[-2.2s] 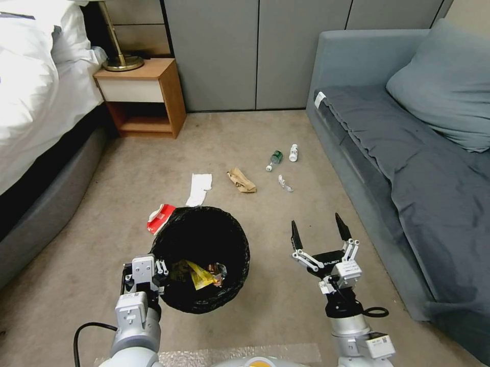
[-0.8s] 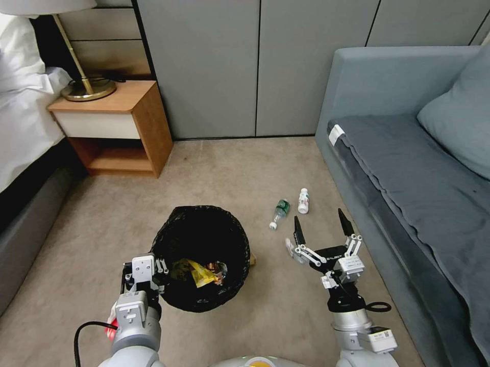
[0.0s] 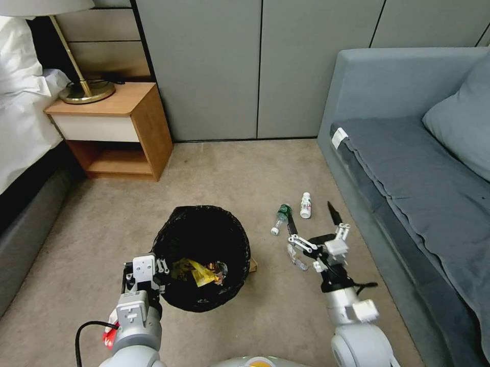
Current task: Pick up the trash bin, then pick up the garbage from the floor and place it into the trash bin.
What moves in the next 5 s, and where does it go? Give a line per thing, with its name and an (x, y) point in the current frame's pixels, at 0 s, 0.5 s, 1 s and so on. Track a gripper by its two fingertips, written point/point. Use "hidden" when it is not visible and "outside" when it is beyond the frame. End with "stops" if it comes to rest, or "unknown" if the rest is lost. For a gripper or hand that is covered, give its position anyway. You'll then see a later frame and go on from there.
crumpled clear plastic wrapper: (296, 258) (296, 258) (296, 258) (296, 258) (296, 258) (296, 258) (301, 254) (300, 244) (269, 234) (219, 229) (201, 240)
robot's right gripper: (324, 205)/(287, 213) (305, 231)/(276, 238) (309, 247)/(284, 254) (313, 252)/(288, 259) (315, 256)/(291, 262) (312, 258)/(297, 262) (303, 260)/(302, 260) (304, 256)/(304, 256) (278, 206)/(278, 206) (225, 231)/(225, 231) (215, 248)/(211, 252)

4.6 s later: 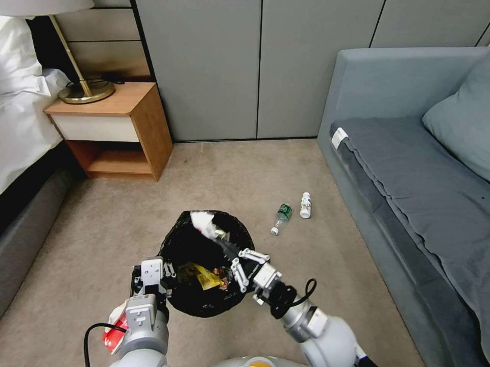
crumpled clear plastic wrapper: (209, 228) (199, 243) (190, 258) (183, 267) (180, 267) stops
small white bottle: (305, 206) (305, 206) (305, 206) (305, 206) (305, 206) (306, 206) (311, 223) (315, 239) (317, 248) stops
clear bottle with green label: (282, 219) (282, 219) (282, 219) (282, 219) (282, 219) (282, 219) (285, 239) (288, 257) (289, 267) stops
crumpled brown paper bag: hidden hidden hidden hidden (238, 253) (238, 254) (238, 281) (238, 306) (238, 319) stops
robot's right gripper: (216, 242)/(216, 242) (217, 246)/(210, 253) (229, 237)/(206, 262) (260, 200)/(222, 227) (326, 202)/(285, 209) (334, 204)/(294, 209) (339, 202)/(299, 206) (341, 196)/(301, 201) (350, 196)/(313, 198) (339, 226)/(309, 228) (328, 237)/(303, 239)

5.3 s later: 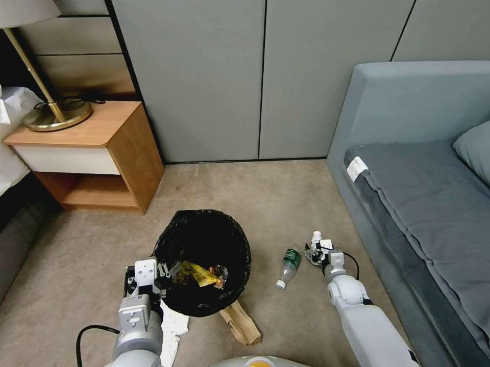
small white bottle: (317, 248) (320, 245) (317, 232) (264, 240) (211, 248) (212, 255) (188, 264) (185, 265) stops
robot's right gripper: (327, 243)/(307, 245) (325, 252)/(316, 252) (325, 227)/(319, 227) (263, 194)/(256, 200) (213, 249)/(207, 257) (218, 242)/(202, 261) (229, 230)/(201, 263) (285, 184)/(245, 209) (338, 206)/(298, 214) (322, 215)/(290, 221) (304, 246)/(278, 251)

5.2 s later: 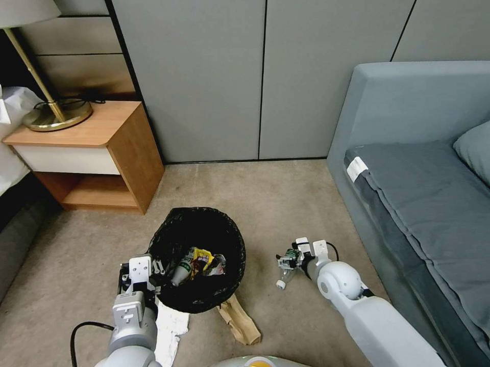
black lined trash bin: (197, 259) (195, 260) (195, 261) (197, 260) (198, 260) (199, 260) (200, 259) (201, 259) (204, 260) stops
small white bottle: (184, 268) (183, 269) (182, 270) (184, 269) (185, 268) (186, 268) (187, 268) (190, 268) stops
clear bottle with green label: (289, 267) (289, 266) (289, 264) (292, 264) (293, 257) (283, 220) (273, 183) (253, 195) (228, 236) (213, 256) (202, 262)
robot's left gripper: (152, 247)/(152, 247) (150, 249)/(150, 249) (150, 249)/(151, 249) (152, 248)/(152, 248) (154, 248)/(154, 248) (155, 246)/(155, 246) (155, 246)/(155, 246) (157, 247)/(157, 247) (161, 247)/(161, 247) stops
robot's right gripper: (302, 251)/(277, 256) (293, 256)/(269, 260) (296, 260)/(276, 262) (297, 261)/(289, 262) (300, 260)/(297, 261) (298, 223)/(297, 223) (283, 172)/(282, 173) (258, 175)/(257, 175) (231, 230)/(231, 230) (216, 246)/(212, 250) (226, 244)/(206, 266)

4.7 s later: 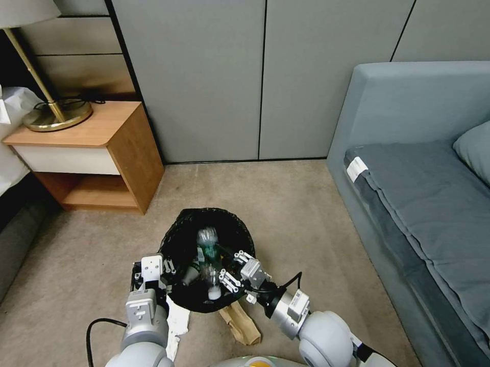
black lined trash bin: (207, 260) (207, 260) (205, 261) (198, 261) (197, 257) (197, 256) (196, 256) stops
small white bottle: (194, 270) (191, 270) (188, 271) (181, 271) (179, 268) (179, 267) (178, 267) stops
clear bottle with green label: (210, 261) (198, 263) (196, 264) (190, 263) (190, 260) (189, 259) stops
crumpled brown paper bag: (238, 319) (238, 319) (238, 319) (238, 319) (238, 319) (253, 315) (282, 319) (304, 327) (307, 322) (302, 287) (302, 287)
robot's left gripper: (163, 247)/(163, 247) (164, 247)/(164, 247) (163, 247)/(163, 247) (155, 248)/(155, 248) (153, 245)/(153, 245) (152, 245)/(152, 245) (152, 244)/(152, 244) stops
robot's right gripper: (217, 246)/(208, 256) (232, 241)/(206, 270) (239, 229)/(210, 262) (338, 167)/(292, 184) (346, 183)/(304, 195) (341, 181)/(299, 191) (338, 181)/(297, 192) (338, 182)/(297, 192) (336, 183)/(295, 194) (335, 180)/(295, 192) (317, 192)/(283, 203)

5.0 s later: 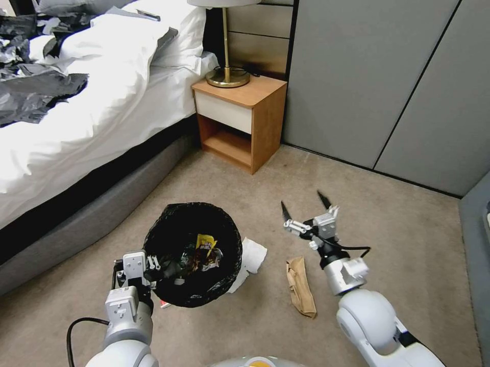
black lined trash bin: (193, 255) (194, 255) (195, 255) (195, 255) (196, 255) (196, 255) (197, 256) (200, 258) (203, 258) stops
small white bottle: (175, 266) (176, 267) (176, 267) (177, 267) (177, 267) (177, 267) (179, 268) (181, 269) stops
clear bottle with green label: (186, 258) (188, 258) (188, 258) (188, 258) (189, 258) (189, 258) (190, 260) (192, 262) stops
crumpled brown paper bag: (302, 287) (302, 287) (302, 287) (302, 287) (303, 284) (304, 280) (287, 223) (242, 205) (219, 223) (218, 233) (220, 241)
robot's left gripper: (148, 244)/(148, 244) (150, 244)/(150, 244) (150, 245)/(151, 245) (151, 244)/(151, 244) (151, 244)/(151, 244) (152, 244)/(152, 244) (152, 244)/(152, 244) (156, 246)/(156, 246) (159, 248)/(159, 248) stops
robot's right gripper: (317, 192)/(283, 203) (296, 242)/(269, 251) (300, 265)/(276, 276) (308, 273)/(285, 284) (301, 276)/(290, 281) (298, 274)/(298, 274) (290, 231)/(290, 231) (238, 188)/(238, 188) (207, 237)/(207, 238) (210, 243)/(202, 252) (221, 240)/(199, 268)

